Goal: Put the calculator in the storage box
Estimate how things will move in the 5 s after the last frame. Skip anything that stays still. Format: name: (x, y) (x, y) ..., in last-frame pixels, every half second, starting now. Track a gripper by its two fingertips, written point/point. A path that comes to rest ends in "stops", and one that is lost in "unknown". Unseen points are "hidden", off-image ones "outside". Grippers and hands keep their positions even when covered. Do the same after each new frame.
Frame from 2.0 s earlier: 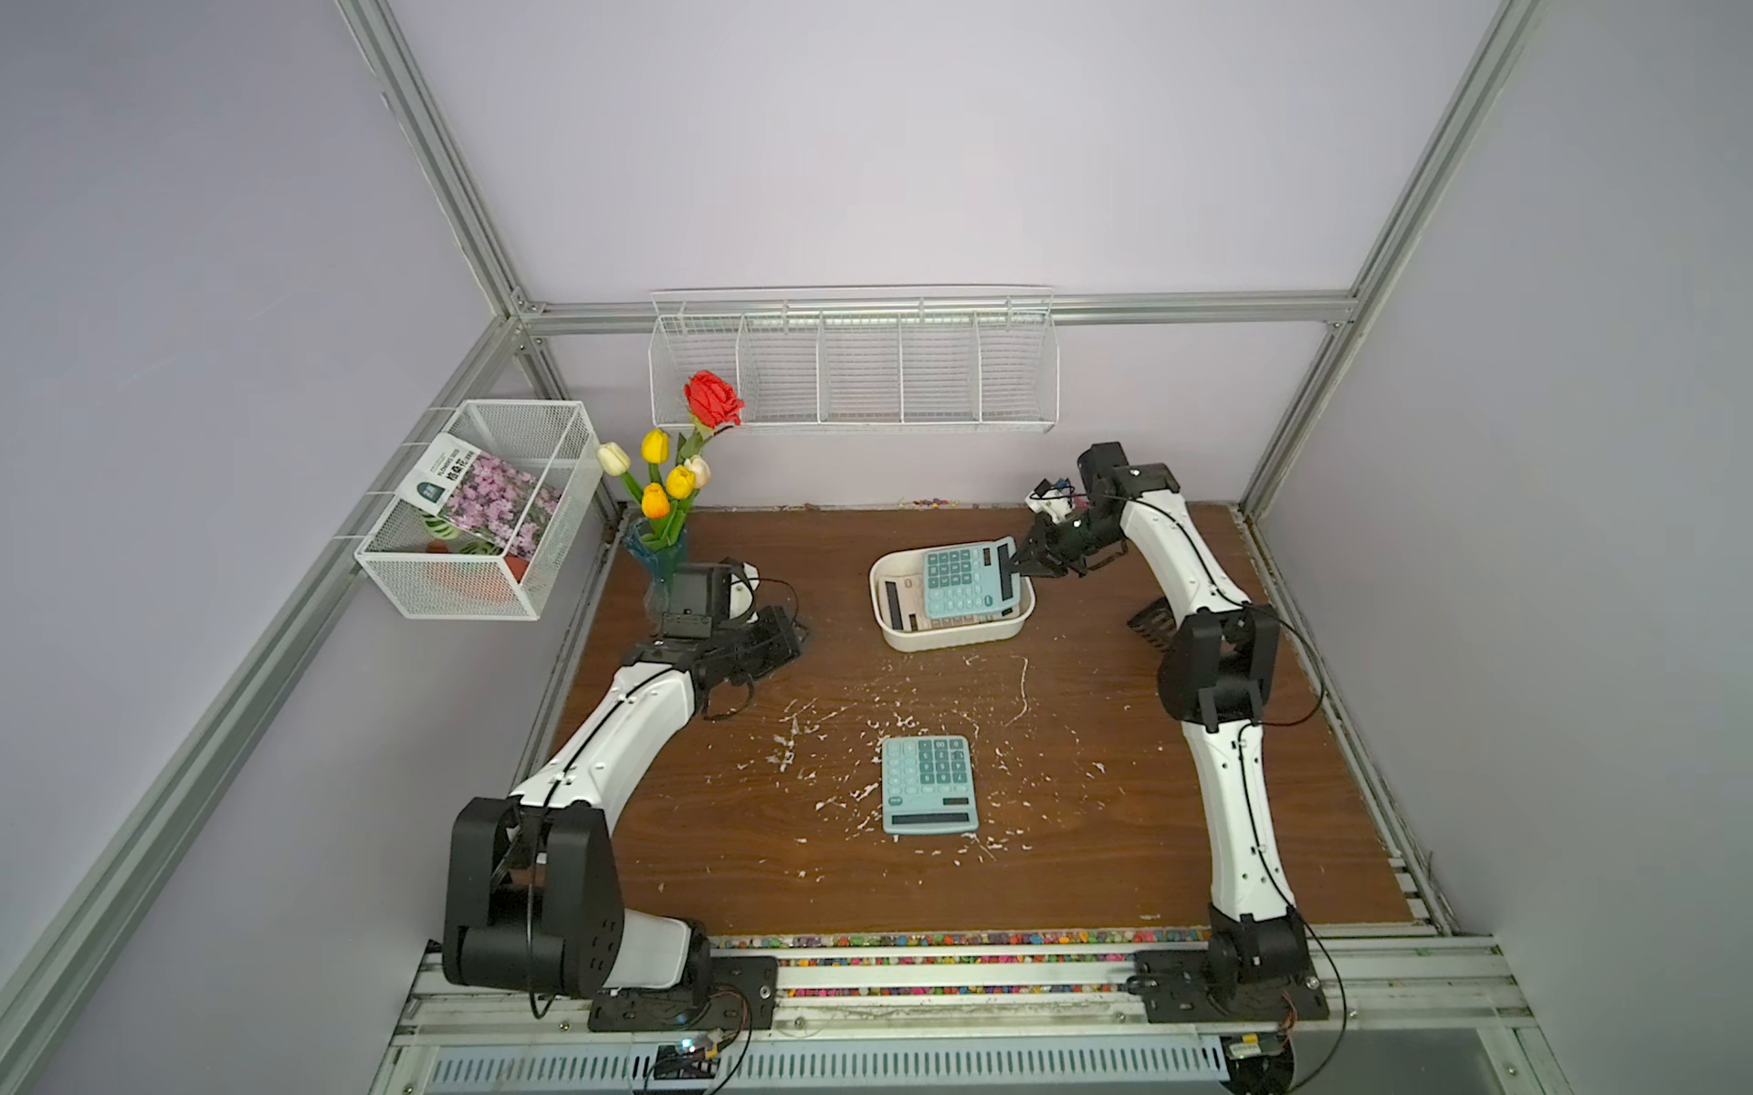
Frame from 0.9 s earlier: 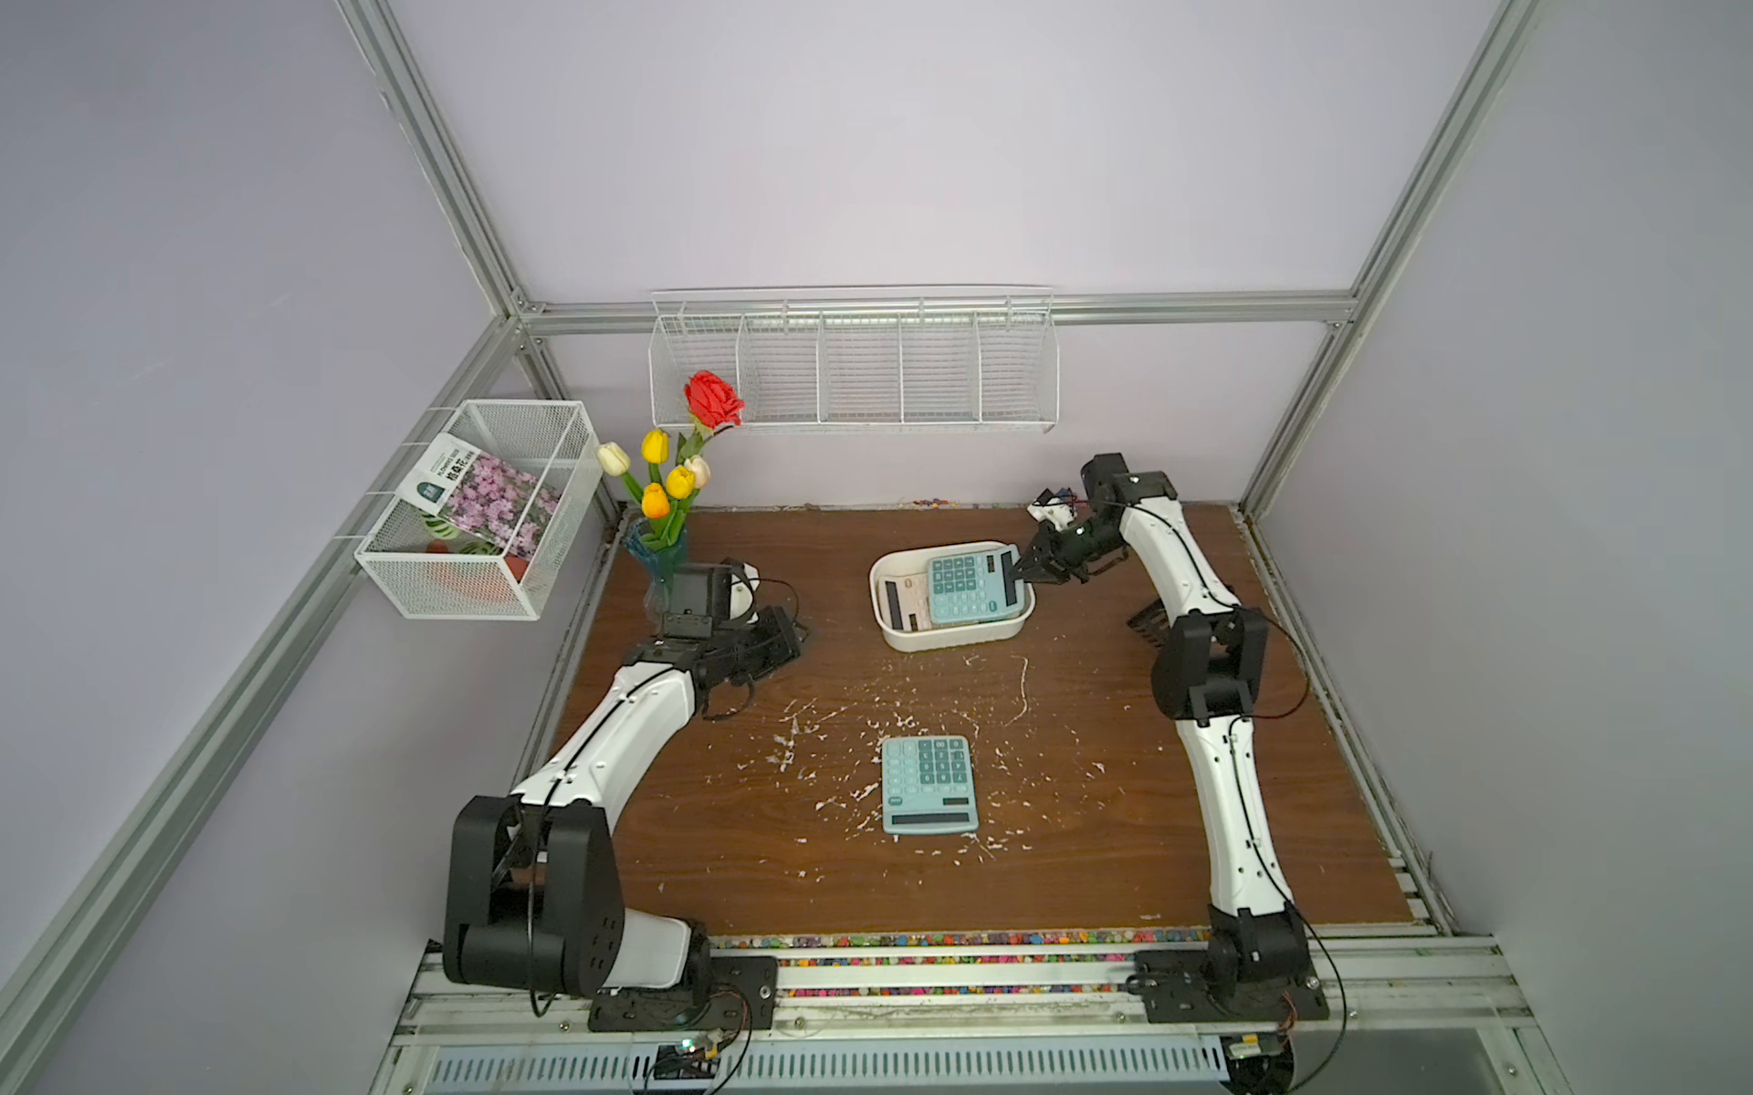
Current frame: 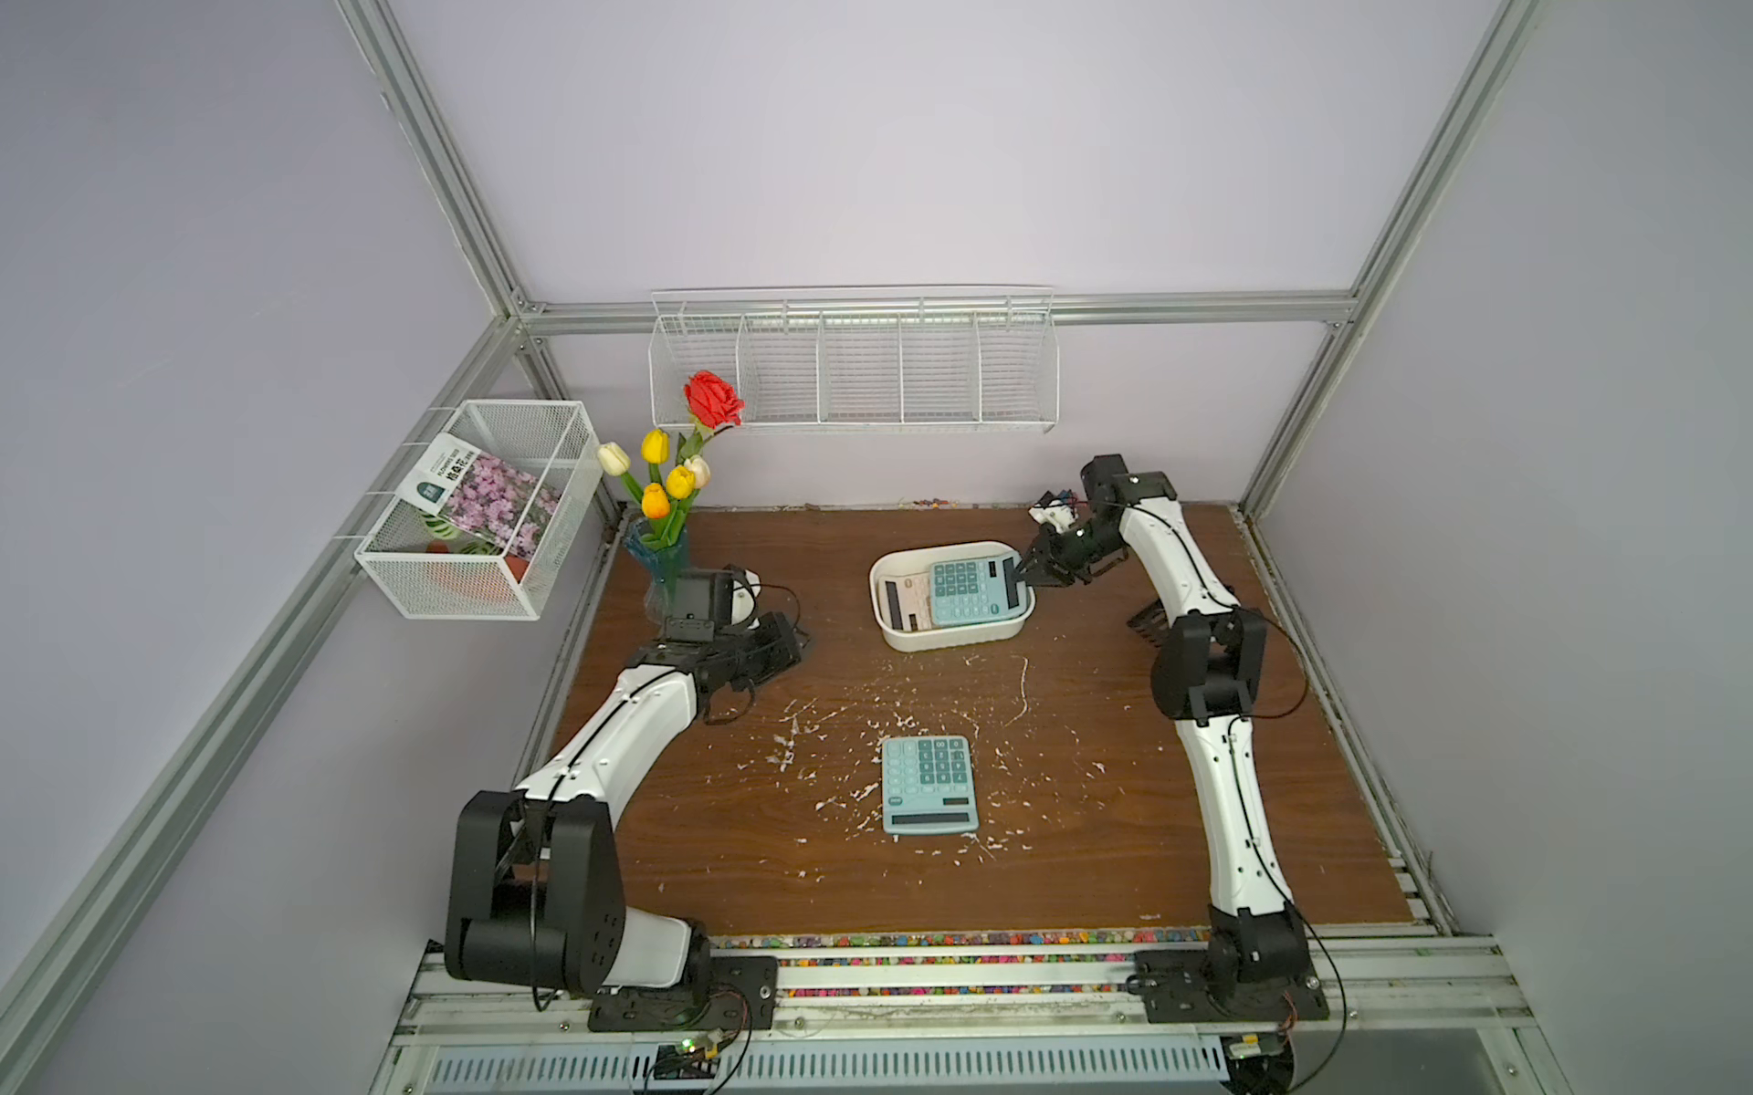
robot's left gripper: (794, 651)/(814, 639) (794, 650)/(814, 638) (793, 651)/(815, 638) (835, 720)/(858, 706) (864, 819)/(886, 796) (901, 820)/(919, 789) (947, 832)/(965, 794) (941, 850)/(957, 809) (933, 842)/(947, 804) (928, 833)/(941, 798) (914, 816)/(924, 786)
robot's right gripper: (1014, 578)/(1022, 582) (1012, 571)/(1020, 575) (1017, 564)/(1029, 569) (1061, 544)/(1078, 553) (1057, 615)/(1072, 630) (1092, 605)/(1107, 624) (1096, 601)/(1111, 622) (1105, 602)/(1120, 623) stops

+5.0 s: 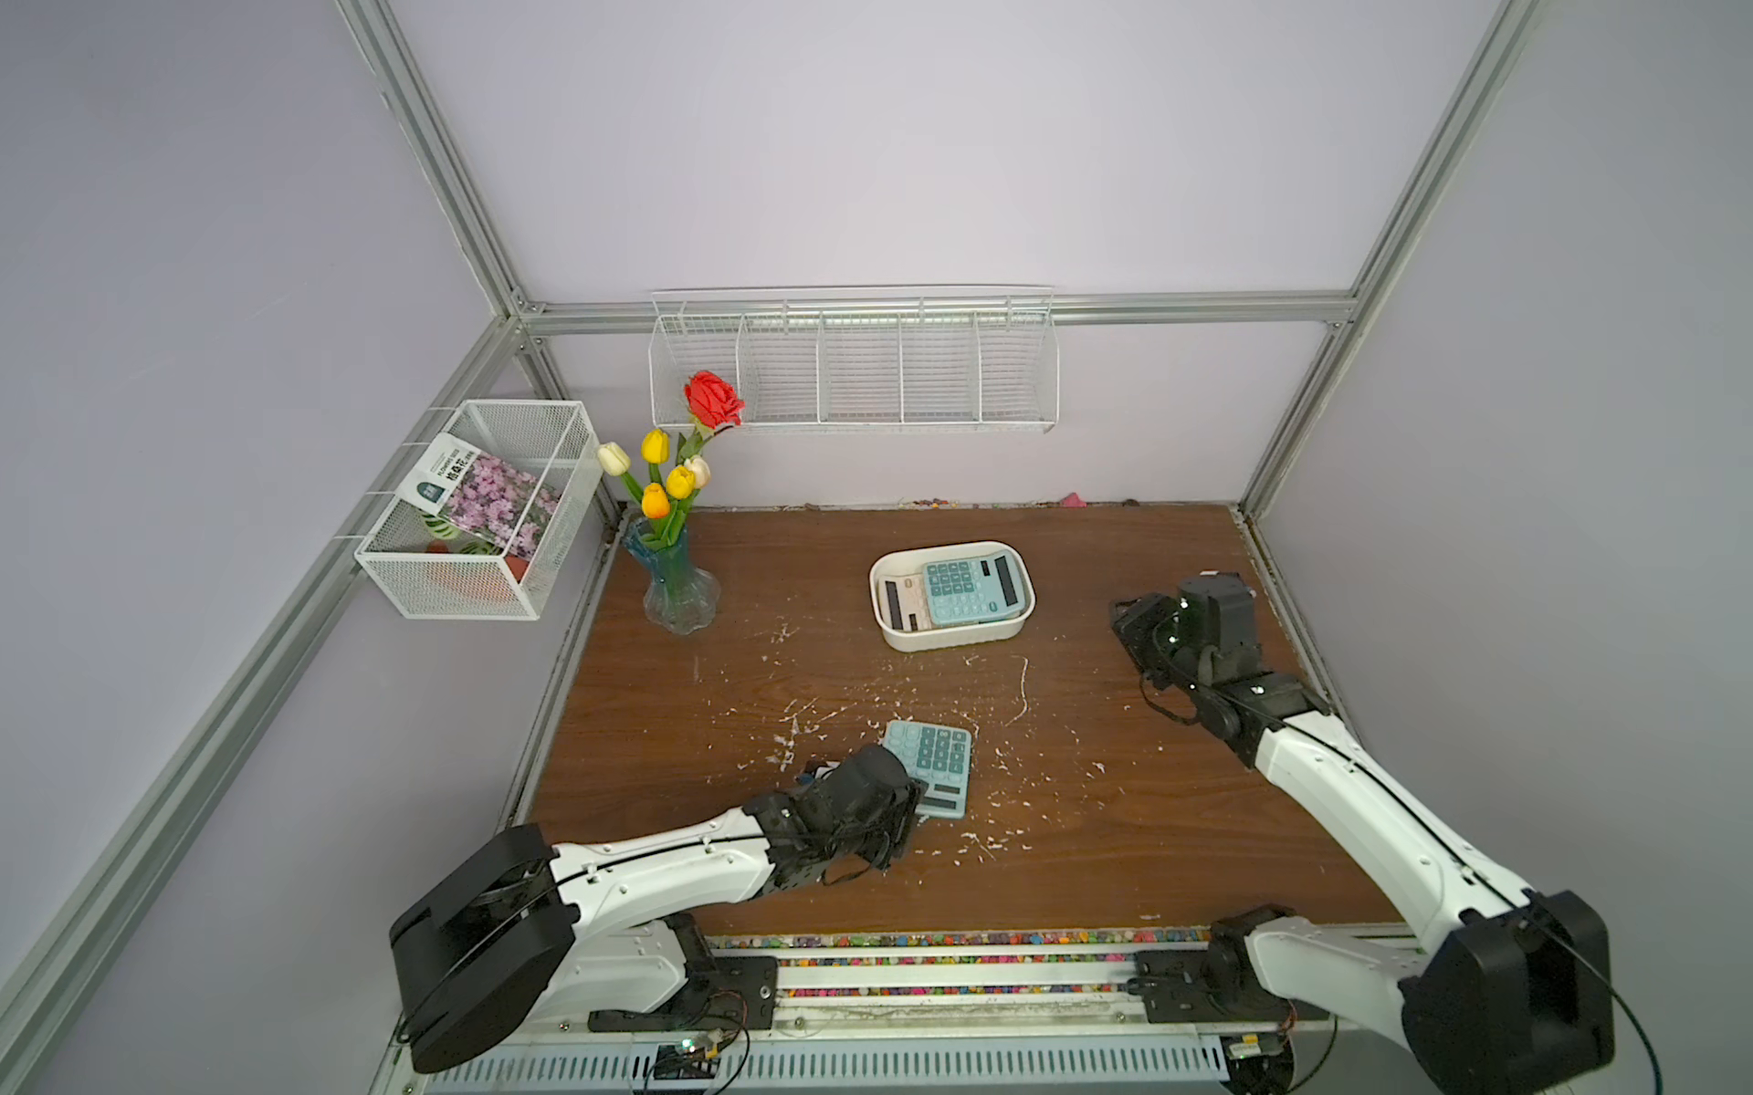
light blue calculator: (923, 769) (923, 764) (923, 764) (927, 755) (910, 739) (909, 688) (901, 609) (908, 583) stops
robot's left gripper: (913, 815)/(923, 785) (907, 814)/(916, 785) (910, 810)/(917, 792) (916, 798)/(919, 790) (894, 782)/(897, 776) (878, 712)/(883, 708) (865, 621)/(870, 620) (863, 577)/(867, 576) stops

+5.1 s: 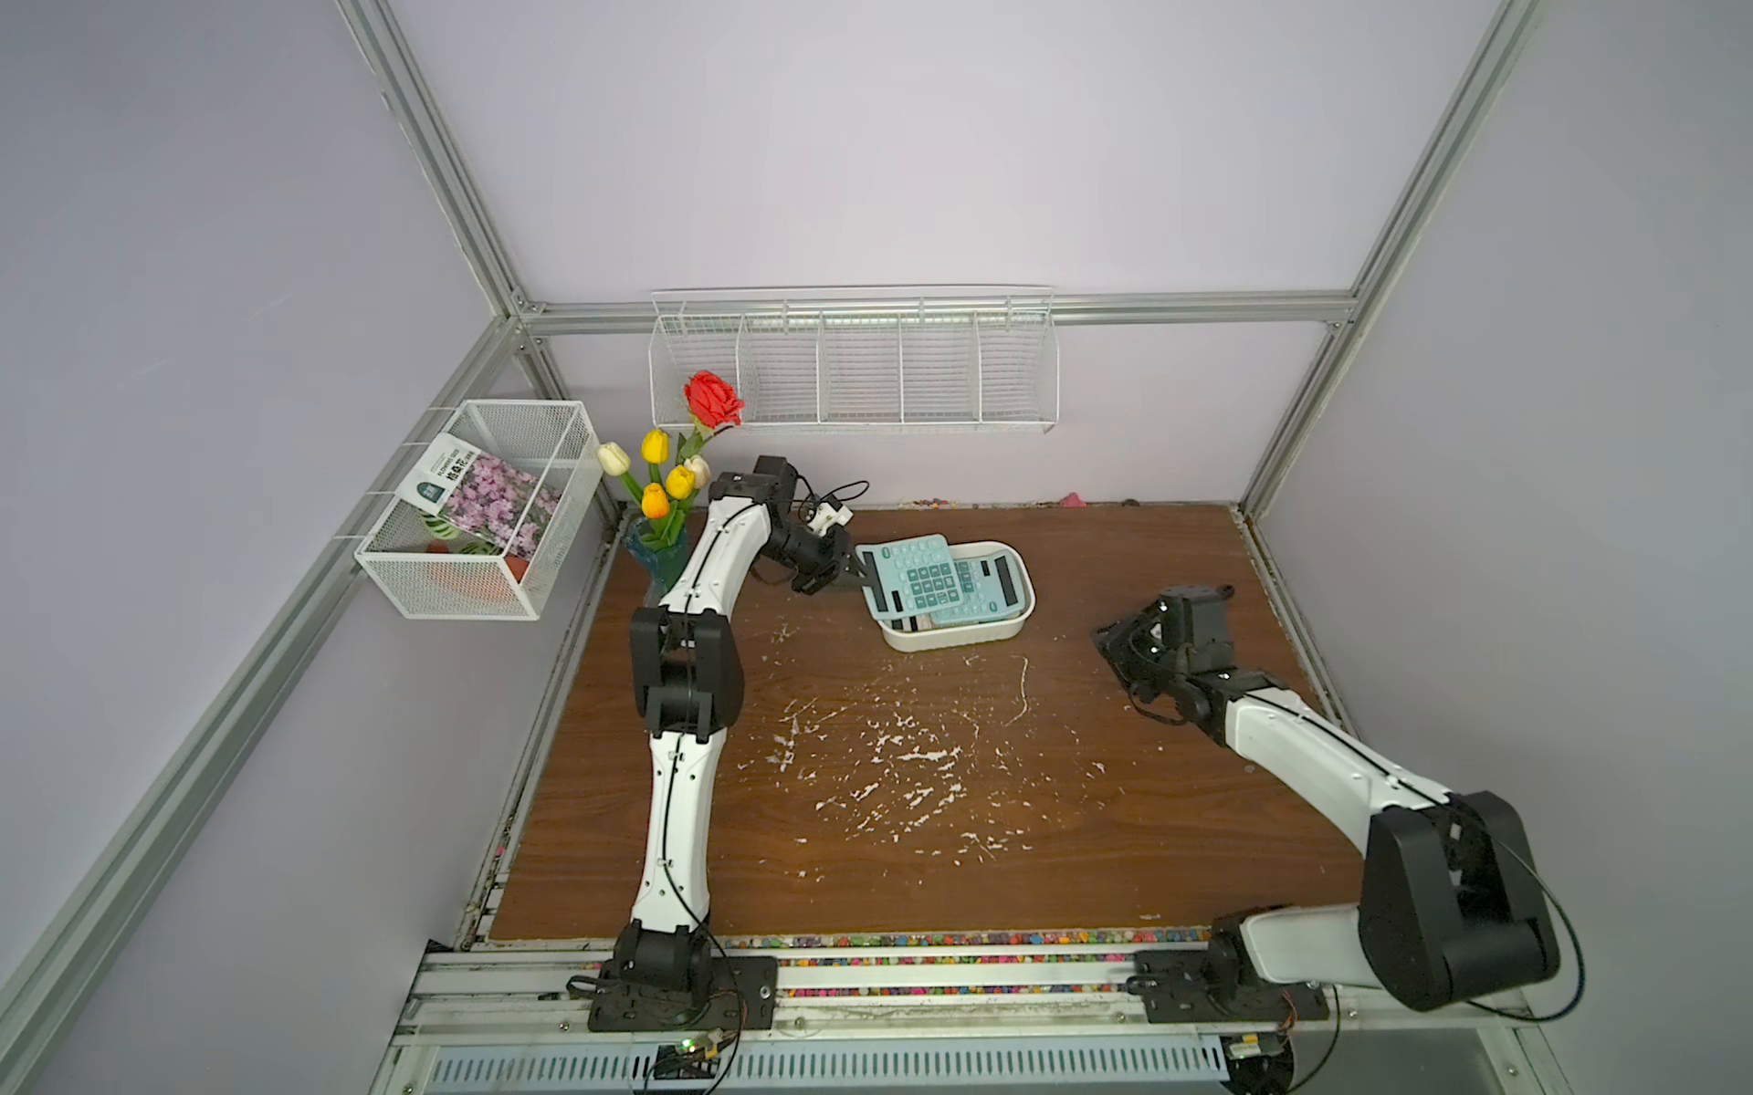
robot's left gripper: (874, 586)/(877, 583) (876, 590)/(880, 587) (878, 593)/(881, 590) (879, 592)/(883, 590) (880, 596)/(883, 594) (880, 597)/(884, 595) (880, 597)/(884, 595) (876, 600)/(885, 594) (875, 600)/(883, 595) (872, 594)/(880, 589) (857, 617)/(866, 611)

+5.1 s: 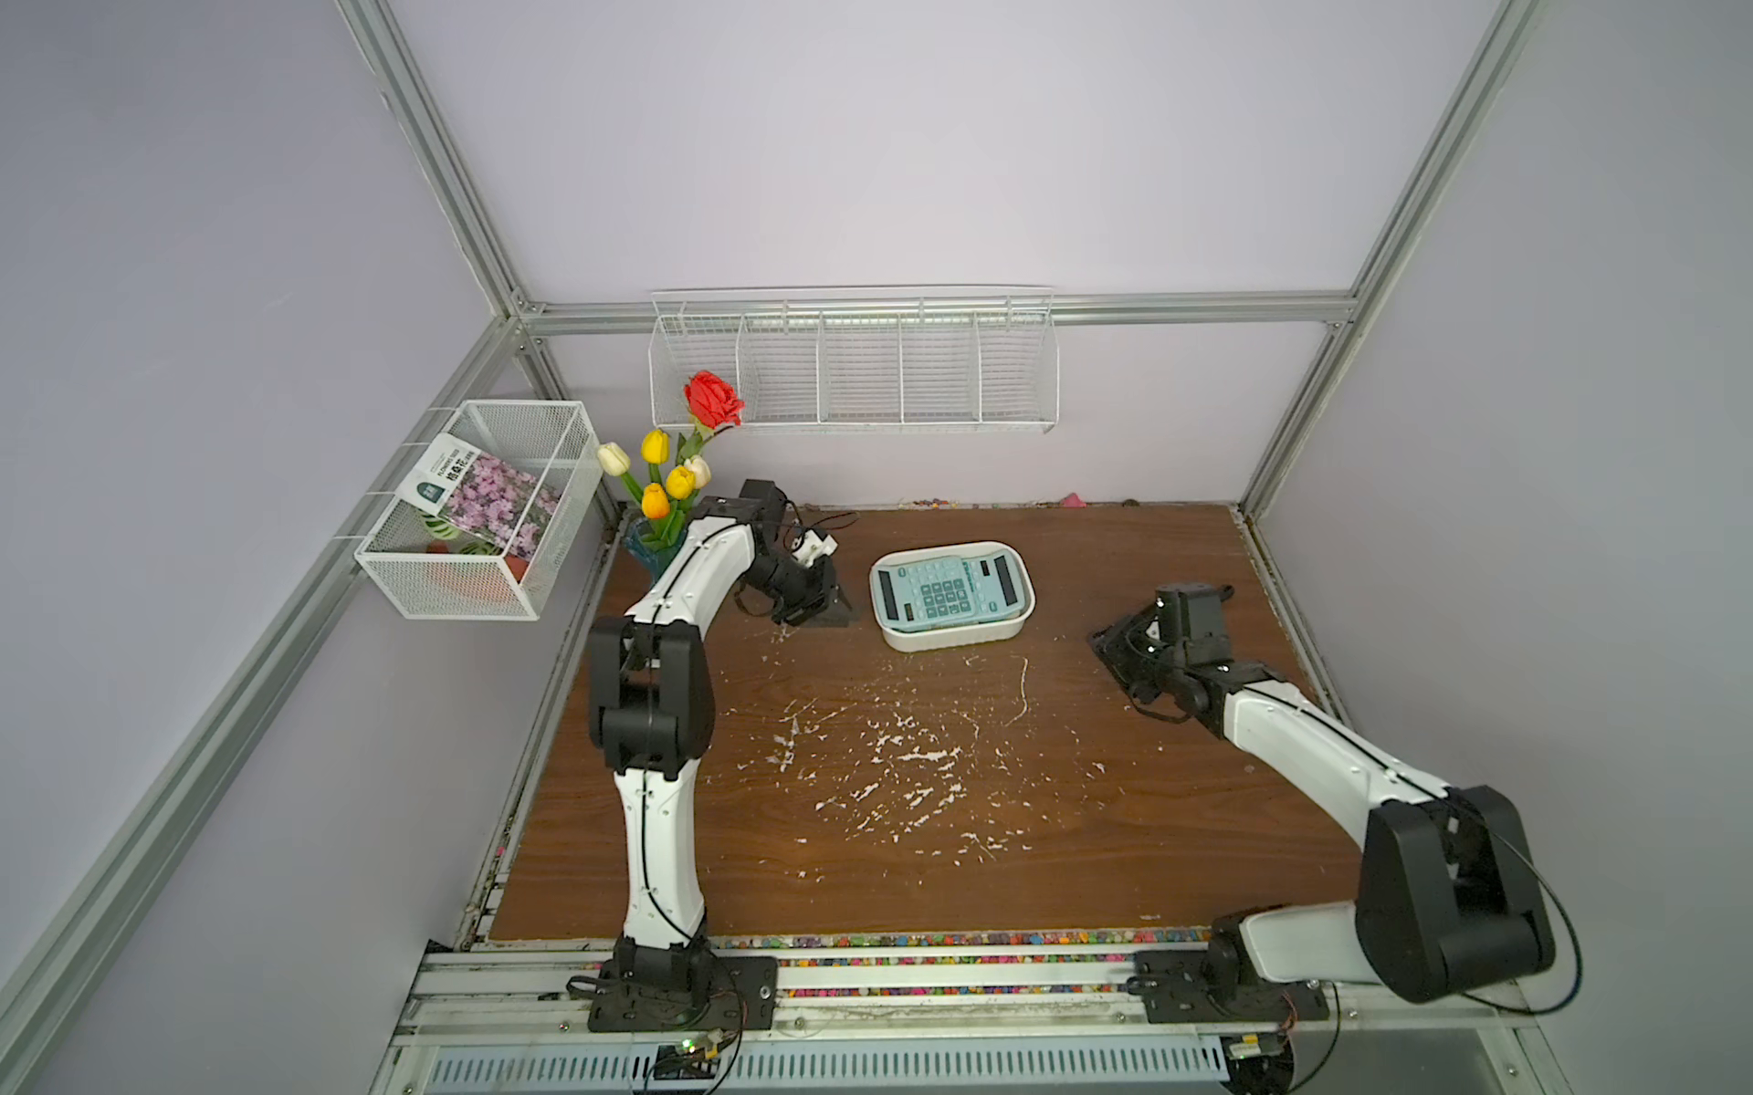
robot's left gripper: (852, 622)/(861, 616) (735, 623)/(803, 621) (677, 665)/(749, 655) (658, 672)/(728, 657) (650, 650)/(717, 634) stops
robot's right gripper: (1089, 636)/(1104, 656) (1133, 614)/(1172, 622) (1161, 675)/(1234, 682) (1132, 661)/(1200, 663) stops

